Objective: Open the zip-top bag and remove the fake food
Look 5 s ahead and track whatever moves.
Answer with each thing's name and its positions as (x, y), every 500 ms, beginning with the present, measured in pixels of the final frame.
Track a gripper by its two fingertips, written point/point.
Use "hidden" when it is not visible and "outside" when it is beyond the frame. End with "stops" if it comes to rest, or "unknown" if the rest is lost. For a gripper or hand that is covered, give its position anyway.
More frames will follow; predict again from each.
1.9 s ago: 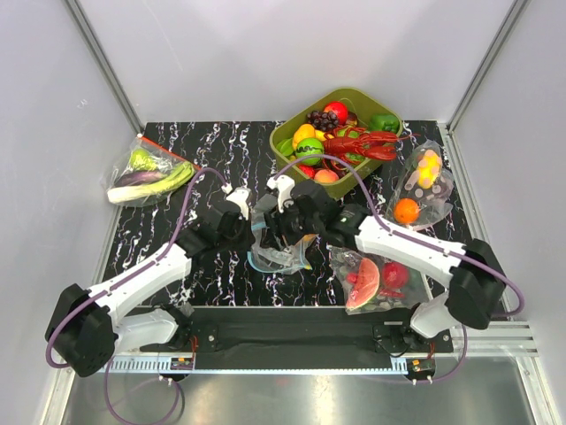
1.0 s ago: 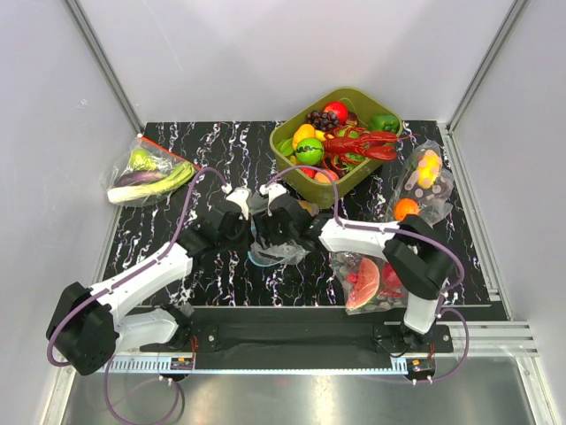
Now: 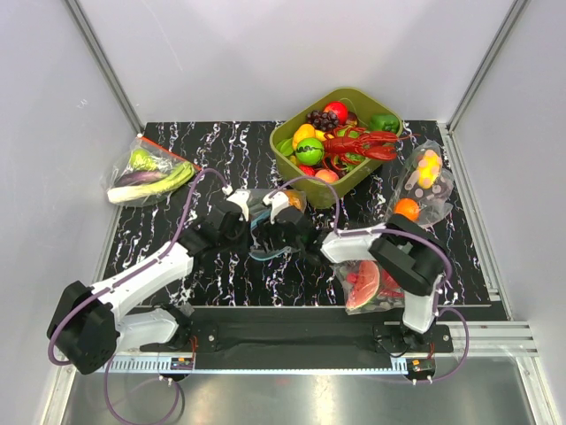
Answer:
clear zip-top bag with blue zipper: (275, 222) (275, 222) (276, 222) (277, 222) (277, 222) (276, 222) (275, 222) (274, 225) (280, 234) (286, 235) (288, 236)
toy pineapple: (286, 212) (284, 212) (284, 212) (284, 212) (284, 212) (284, 212) (284, 212) (286, 212) (285, 219) (287, 222) (288, 223)
dark purple round toy fruit: hidden (270, 234) (305, 211) (331, 170) (337, 161) stops
robot's left gripper: (252, 241)/(252, 241) (252, 241)/(252, 241) (252, 241)/(252, 241) (252, 240)/(252, 240) (252, 241)/(252, 241) (253, 241)/(253, 241) (255, 241)/(255, 241) (262, 245)/(262, 245) (273, 261)/(273, 261) (272, 249)/(287, 262) (246, 237)/(272, 243)
robot's right gripper: (259, 238)/(273, 230) (270, 244)/(284, 233) (295, 236)/(310, 224) (327, 166)/(345, 158) (325, 166)/(347, 157) (322, 169)/(346, 158) (264, 255)/(276, 240) (261, 254)/(276, 243) (272, 250)/(289, 241) (281, 240)/(300, 234) (283, 242)/(302, 237)

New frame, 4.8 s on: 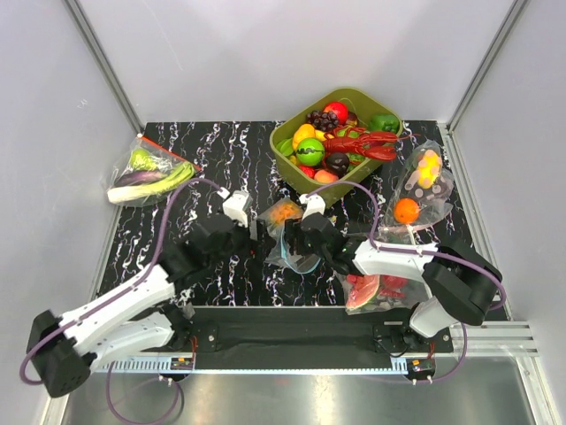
clear zip-top bag with blue zipper: (288, 236) (286, 237) (285, 237) (280, 241) (274, 245) (269, 244) (269, 245) (274, 246) (279, 247) stops
toy pineapple: (288, 222) (288, 224) (287, 225) (284, 228) (278, 231) (271, 231) (270, 232) (277, 235) (284, 237) (282, 234) (280, 233)
robot's left gripper: (250, 233)/(275, 241) (249, 239)/(268, 243) (261, 244)/(261, 244) (273, 249)/(273, 249) (270, 257)/(270, 257) (269, 252)/(274, 254) (235, 245)/(258, 245) (246, 249)/(250, 249) (252, 249)/(252, 249) (257, 254)/(257, 254) (259, 256)/(259, 256)
robot's right gripper: (283, 241)/(302, 237) (283, 242)/(303, 238) (277, 245)/(296, 241) (268, 248)/(287, 245) (261, 258)/(280, 255) (261, 256)/(264, 256) (266, 256)/(266, 256) (270, 254)/(270, 254) (283, 246)/(283, 246) (275, 255)/(283, 253) (262, 263)/(279, 258)

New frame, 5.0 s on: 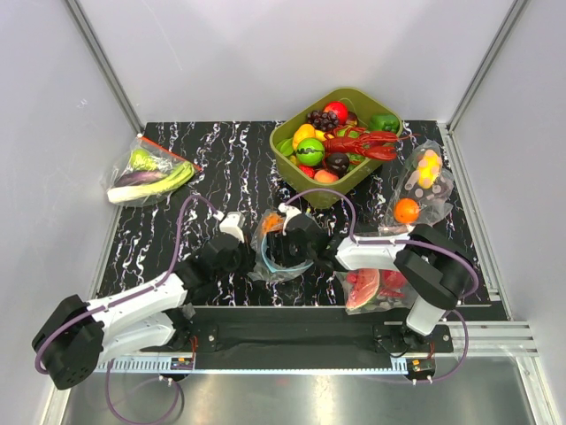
clear zip-top bag with blue zipper: (279, 248) (283, 246) (288, 242) (290, 233) (291, 235) (290, 230) (283, 228) (276, 225) (269, 225) (264, 228) (260, 236)
toy pineapple: (279, 233) (281, 231) (283, 228) (293, 220) (292, 220) (296, 217) (295, 221) (293, 225) (288, 236) (280, 252) (275, 258)
robot's left gripper: (259, 256)/(259, 256) (256, 253)/(256, 253) (241, 252)/(262, 253) (245, 262)/(265, 265) (252, 263)/(270, 266) (257, 260)/(257, 260) (238, 242)/(238, 242) (230, 226)/(230, 226) (224, 215)/(224, 215) (233, 197)/(233, 197) (229, 201)/(236, 200)
robot's right gripper: (262, 263)/(279, 259) (269, 263)/(270, 263) (277, 259)/(277, 259) (284, 249)/(284, 248) (281, 250)/(281, 250) (285, 246)/(286, 246) (295, 244)/(295, 244) (303, 240)/(303, 240) (304, 250)/(304, 250) (297, 257)/(297, 257) (291, 262)/(291, 262)

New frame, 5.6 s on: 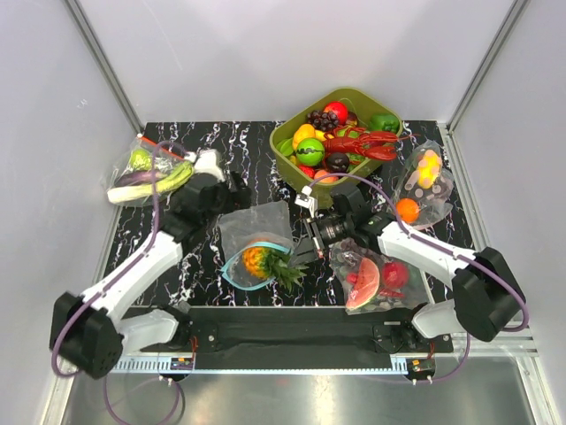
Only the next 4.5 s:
toy pineapple: (270, 265) (272, 266) (274, 267) (276, 253) (291, 212) (326, 131) (347, 107) (357, 108) stops
robot's left gripper: (224, 194)/(251, 191) (262, 215)/(287, 221) (275, 232)/(275, 232) (270, 233)/(270, 233) (262, 222)/(263, 222) (234, 192)/(264, 195) (220, 182)/(251, 183) (220, 182)/(251, 184) (219, 181)/(250, 183) (203, 174)/(237, 172)
robot's right gripper: (289, 265)/(289, 265) (290, 267)/(290, 267) (290, 268)/(290, 268) (298, 265)/(298, 265) (311, 229)/(311, 229) (340, 138)/(340, 138) (366, 109)/(366, 109) (358, 121)/(369, 121) (355, 120)/(382, 119) (374, 126)/(404, 124)

